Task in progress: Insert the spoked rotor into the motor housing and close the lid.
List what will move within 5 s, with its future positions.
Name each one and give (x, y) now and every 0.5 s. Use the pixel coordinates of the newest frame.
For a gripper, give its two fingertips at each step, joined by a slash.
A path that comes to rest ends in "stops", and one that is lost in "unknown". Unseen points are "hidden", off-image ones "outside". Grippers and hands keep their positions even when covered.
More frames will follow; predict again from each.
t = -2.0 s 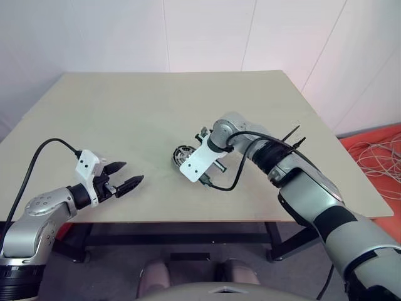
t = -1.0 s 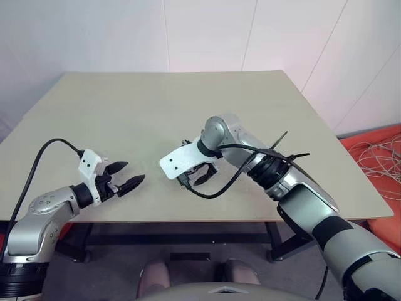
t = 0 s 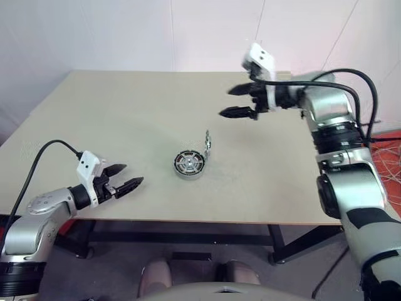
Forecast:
right gripper: (227, 93)/(219, 114) (242, 135)/(241, 136) (208, 146)/(207, 148) (195, 143)/(194, 145) (187, 152)/(186, 154) (186, 152)/(185, 154) (194, 136)/(184, 148) (192, 141)/(182, 154) (191, 145)/(181, 160) (190, 149)/(181, 165) (190, 150)/(181, 166)

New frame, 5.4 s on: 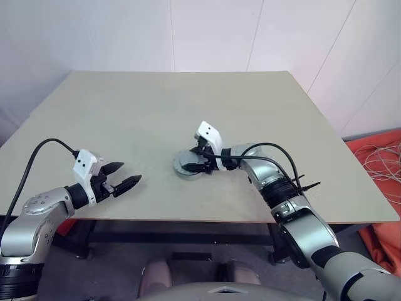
left gripper: (125, 163)/(142, 176) (125, 164)/(143, 176) (141, 163)/(154, 171) (162, 161)/(169, 164) (177, 160)/(180, 162) (178, 159)/(181, 161) (179, 159)/(182, 161) (180, 159)/(183, 161) (180, 160)/(182, 162) (174, 158)/(175, 161) (152, 147)/(152, 152)
right gripper: (189, 150)/(181, 167) (189, 150)/(181, 167) (189, 150)/(181, 167) (189, 150)/(181, 167) (189, 151)/(182, 168) (191, 151)/(183, 167) (199, 149)/(192, 163) (206, 155)/(210, 159) (197, 158)/(206, 172) (200, 162)/(204, 169) (200, 162)/(204, 169)

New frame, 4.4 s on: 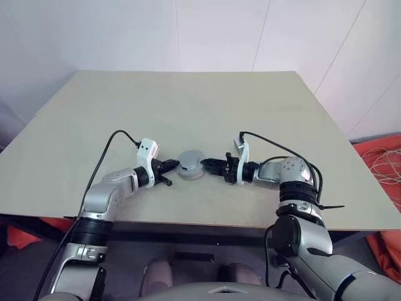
grey motor housing with hinged lid: (191, 165) (190, 165) (188, 154) (182, 146) (179, 145) (180, 147) (182, 149) (128, 133) (106, 131) (106, 141) (109, 143)
left gripper: (178, 161)/(180, 163) (156, 149)/(157, 154) (152, 145)/(154, 156) (162, 140)/(166, 157) (167, 138)/(171, 155) (169, 141)/(172, 156) (172, 144)/(174, 157) (118, 131)/(122, 140) (97, 127)/(100, 134) (94, 134)/(98, 140) (101, 140)/(112, 140)
right gripper: (200, 162)/(204, 169) (200, 162)/(204, 169) (199, 152)/(203, 160) (194, 145)/(198, 153) (190, 144)/(194, 152) (188, 142)/(195, 154) (186, 140)/(195, 156) (196, 149)/(204, 160) (191, 155)/(194, 158) (189, 154)/(191, 155) (202, 146)/(198, 151)

